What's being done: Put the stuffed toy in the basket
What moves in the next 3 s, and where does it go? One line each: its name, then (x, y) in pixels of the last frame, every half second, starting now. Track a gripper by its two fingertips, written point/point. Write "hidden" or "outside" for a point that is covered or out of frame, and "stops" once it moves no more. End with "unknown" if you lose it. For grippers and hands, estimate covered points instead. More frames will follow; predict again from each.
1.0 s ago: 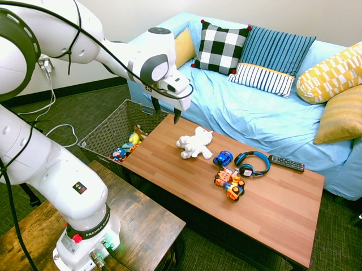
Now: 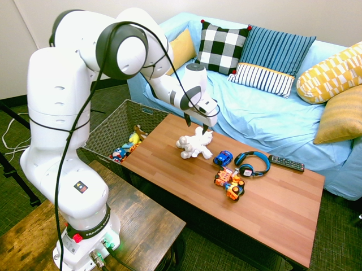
white stuffed animal: (195, 143) (195, 143) (195, 144) (191, 138) (187, 132) (178, 126) (150, 119)
gripper: (204, 134)/(191, 126) (207, 142)/(195, 135) (207, 147)/(195, 140) (202, 148)/(195, 142) (201, 143)/(197, 140) (179, 118)/(177, 118) (150, 112)/(148, 111)

